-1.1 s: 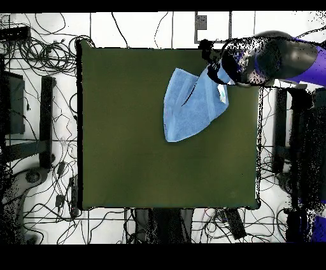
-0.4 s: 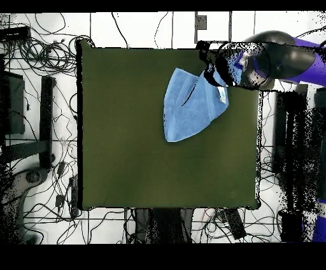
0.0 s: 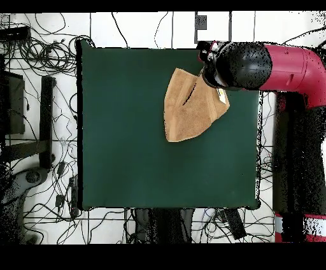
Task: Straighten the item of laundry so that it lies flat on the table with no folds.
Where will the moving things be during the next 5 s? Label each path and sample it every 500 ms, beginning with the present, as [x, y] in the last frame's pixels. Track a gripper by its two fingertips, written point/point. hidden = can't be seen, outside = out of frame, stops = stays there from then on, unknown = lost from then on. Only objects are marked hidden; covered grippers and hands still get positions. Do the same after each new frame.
gripper: [216, 49]/[228, 55] [216, 50]/[228, 56] [214, 54]/[225, 60] [209, 61]/[220, 66] [207, 70]/[217, 75] [209, 73]/[219, 78] [214, 71]/[225, 76] [216, 72]/[227, 78] [211, 84]/[222, 89] [206, 97]/[216, 101] [208, 96]/[219, 100]

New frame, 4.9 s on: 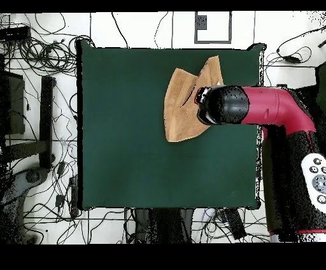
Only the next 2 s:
gripper: [208, 96]/[219, 100] [208, 95]/[219, 100] [206, 95]/[217, 99] [209, 88]/[219, 93] [216, 78]/[226, 83]

